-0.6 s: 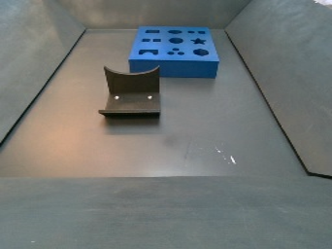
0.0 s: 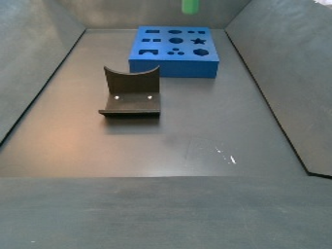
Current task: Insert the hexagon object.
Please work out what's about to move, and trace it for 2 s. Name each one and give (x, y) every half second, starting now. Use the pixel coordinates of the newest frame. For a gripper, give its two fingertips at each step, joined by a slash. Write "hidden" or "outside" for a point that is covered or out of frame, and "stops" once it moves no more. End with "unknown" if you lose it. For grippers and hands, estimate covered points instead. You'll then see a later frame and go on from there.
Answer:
green hexagonal peg: (190, 2) (197, 14) (203, 25) (205, 32) (202, 36)
robot gripper: outside outside (196, 23)/(215, 27) (195, 25)/(214, 29) (193, 30)/(212, 34)

